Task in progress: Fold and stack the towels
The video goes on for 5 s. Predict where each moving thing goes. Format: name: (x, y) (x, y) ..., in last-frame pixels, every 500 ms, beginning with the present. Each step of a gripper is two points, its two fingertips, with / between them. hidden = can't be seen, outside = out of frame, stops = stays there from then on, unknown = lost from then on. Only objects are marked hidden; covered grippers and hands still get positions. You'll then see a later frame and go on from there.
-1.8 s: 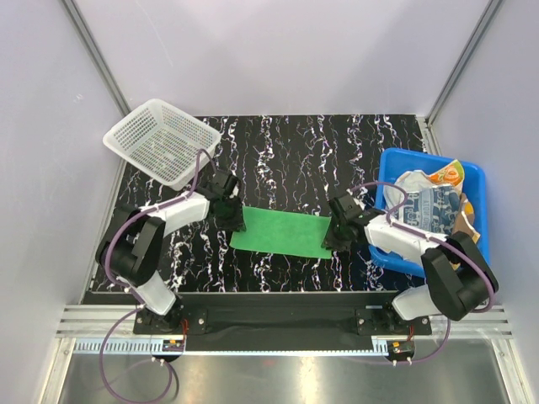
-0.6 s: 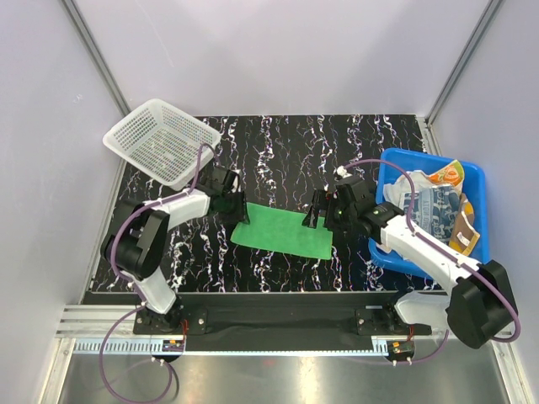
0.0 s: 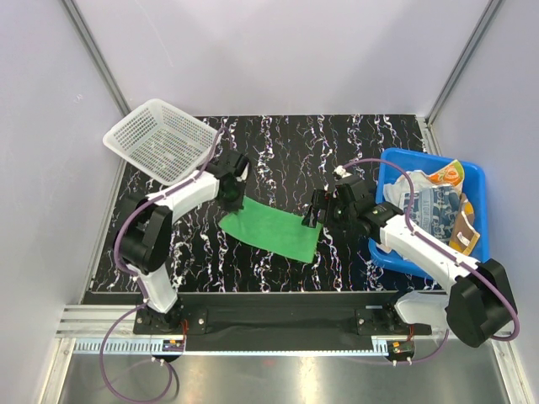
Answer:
green towel: (272, 229) (214, 194) (194, 165) (179, 149) (169, 147) stops
blue patterned towel: (430, 212) (430, 212) (430, 212) (430, 212) (430, 212) (429, 213) (428, 219) (427, 206) (411, 166) (310, 161) (250, 236)
robot's left gripper: (235, 212)/(235, 212) (186, 166)/(186, 166) (158, 132)/(158, 132) (156, 130)/(156, 130) (134, 126)/(155, 130) (175, 103)/(205, 102) (222, 157)/(247, 161) (229, 177)/(254, 182) (228, 182)/(253, 187) (213, 182)/(239, 186) (212, 225)/(236, 223)
robot's right gripper: (304, 223)/(328, 226) (299, 220)/(323, 222) (294, 216)/(318, 217) (288, 207)/(312, 207) (285, 204)/(308, 204) (340, 140)/(367, 149) (416, 196)/(433, 211) (429, 196)/(429, 196) (435, 155)/(435, 155) (325, 167)/(328, 168) (302, 202)/(311, 204)

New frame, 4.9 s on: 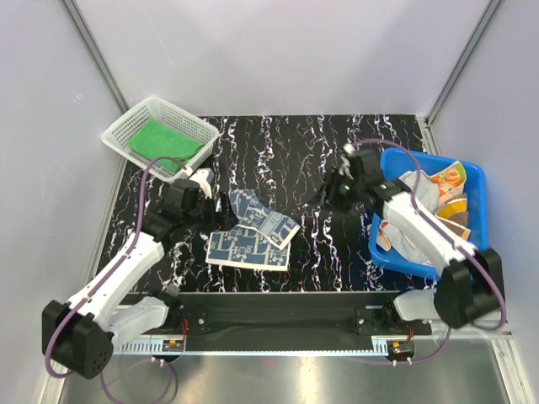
blue patterned towel: (250, 236) (248, 235) (248, 235) (248, 233) (250, 227) (249, 235) (249, 238) (261, 233) (283, 234) (303, 203) (307, 176)
robot's left gripper: (213, 220)/(237, 220) (202, 243)/(224, 237) (204, 254)/(218, 249) (216, 253)/(216, 253) (222, 233)/(222, 233) (221, 260)/(221, 260) (222, 260)/(222, 260) (233, 225)/(233, 225) (250, 195)/(250, 195) (267, 150)/(267, 150) (254, 123)/(254, 123)
robot's right gripper: (310, 203)/(321, 207) (276, 251)/(287, 249) (285, 262)/(296, 262) (278, 271)/(280, 272) (297, 257)/(297, 257) (291, 263)/(302, 264) (290, 264)/(293, 265) (297, 245)/(297, 245) (322, 202)/(322, 202) (347, 159)/(347, 159) (348, 107)/(348, 107)

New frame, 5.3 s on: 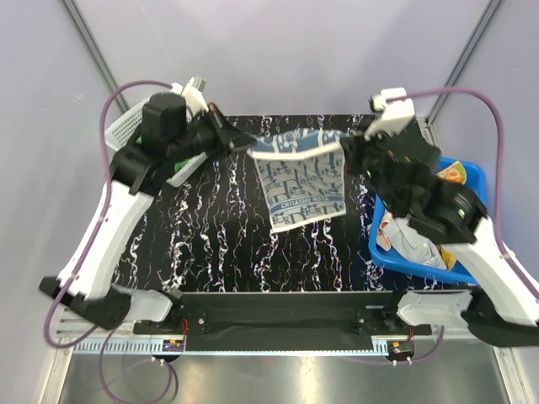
blue patterned towel: (300, 177) (302, 205) (297, 205) (286, 179) (282, 191) (282, 201) (280, 204) (278, 207) (276, 209) stops
robot's left gripper: (255, 140)/(255, 140) (265, 187)/(265, 187) (249, 127)/(249, 127) (256, 116)/(256, 116) (248, 159)/(248, 159) (251, 202)/(251, 202) (246, 218)/(246, 218) (232, 220)/(243, 218) (238, 230)/(242, 229) (233, 232)/(238, 231) (237, 230)/(237, 230)
robot's right gripper: (344, 136)/(344, 136) (358, 189)/(358, 189) (350, 134)/(350, 134) (329, 118)/(329, 118) (318, 162)/(318, 162) (324, 206)/(324, 206) (318, 224)/(318, 224) (315, 230)/(322, 231) (316, 230)/(319, 230) (317, 230)/(319, 231) (312, 231)/(316, 231)

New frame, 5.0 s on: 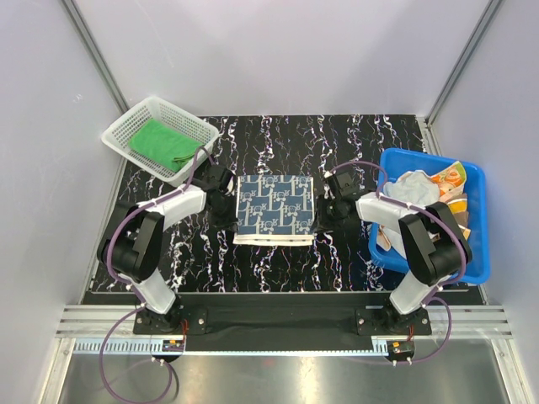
blue patterned towel: (275, 210) (275, 210) (275, 210) (275, 210) (275, 210) (275, 210) (274, 217) (272, 221) (270, 230) (268, 230) (267, 233)
robot's left gripper: (236, 230)/(237, 230) (237, 231)/(237, 231) (238, 232)/(243, 231) (233, 232)/(237, 232) (237, 234)/(237, 234) (237, 230)/(237, 230) (233, 234)/(233, 234) (232, 227)/(232, 227) (225, 251)/(225, 251) (228, 231)/(228, 231) (221, 257)/(221, 257)
robot's right gripper: (312, 230)/(316, 231) (314, 232)/(314, 232) (313, 230)/(313, 230) (312, 230)/(312, 230) (312, 231)/(312, 231) (313, 230)/(313, 230) (312, 239)/(312, 239) (307, 234)/(307, 234) (307, 260)/(307, 260) (298, 245)/(298, 245) (302, 272)/(302, 272)

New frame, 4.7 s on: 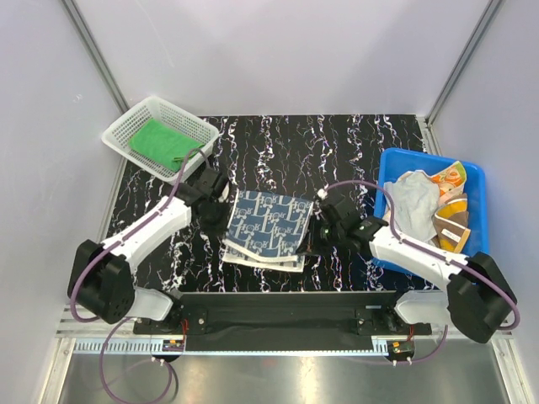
blue patterned towel: (267, 230) (268, 236) (269, 239) (269, 240) (269, 240) (269, 240) (269, 240) (275, 229) (279, 215) (279, 225) (280, 230)
robot's left gripper: (225, 236)/(225, 236) (223, 258)/(223, 258) (218, 261)/(225, 262) (226, 192)/(240, 195) (236, 199)/(245, 203) (235, 199)/(242, 202) (237, 202)/(240, 203) (240, 197)/(240, 197) (240, 183)/(240, 183) (238, 202)/(238, 202) (239, 222)/(239, 222)
robot's right gripper: (297, 252)/(297, 252) (301, 271)/(301, 271) (309, 271)/(311, 272) (298, 222)/(308, 222) (302, 210)/(312, 208) (307, 208)/(314, 206) (307, 210)/(311, 209) (314, 199)/(314, 199) (320, 182)/(320, 182) (321, 201)/(321, 201) (324, 218)/(324, 218)

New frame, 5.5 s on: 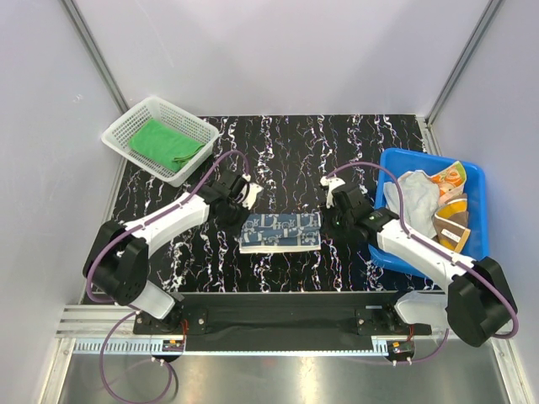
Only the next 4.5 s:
blue patterned towel: (280, 232) (280, 232) (280, 233) (280, 234) (281, 234) (277, 231) (245, 211) (214, 190) (196, 156) (174, 144)
robot's left gripper: (239, 235)/(239, 235) (235, 228)/(246, 233) (243, 245)/(252, 246) (234, 227)/(250, 226) (238, 239)/(251, 236) (248, 239)/(248, 239) (233, 211)/(233, 211) (188, 168)/(188, 168) (162, 131)/(162, 131) (140, 116)/(146, 117)
robot's right gripper: (322, 231)/(322, 231) (318, 234)/(323, 233) (312, 245)/(315, 245) (309, 236)/(316, 236) (303, 227)/(318, 227) (301, 222)/(325, 223) (304, 218)/(328, 219) (301, 217)/(325, 216) (293, 212)/(317, 209) (290, 212)/(314, 207)

